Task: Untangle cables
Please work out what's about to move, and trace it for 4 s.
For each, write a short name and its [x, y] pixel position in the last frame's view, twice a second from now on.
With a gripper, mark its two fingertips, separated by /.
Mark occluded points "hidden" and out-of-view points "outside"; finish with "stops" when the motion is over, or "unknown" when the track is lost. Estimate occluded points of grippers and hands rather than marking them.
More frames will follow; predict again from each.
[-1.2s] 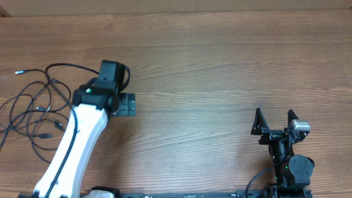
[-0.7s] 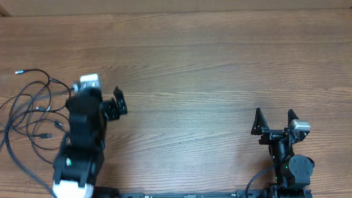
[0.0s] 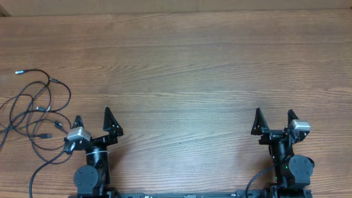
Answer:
robot's left gripper: [80, 117]/[106, 108] [94, 117]/[123, 116] [102, 115]/[131, 118] stops

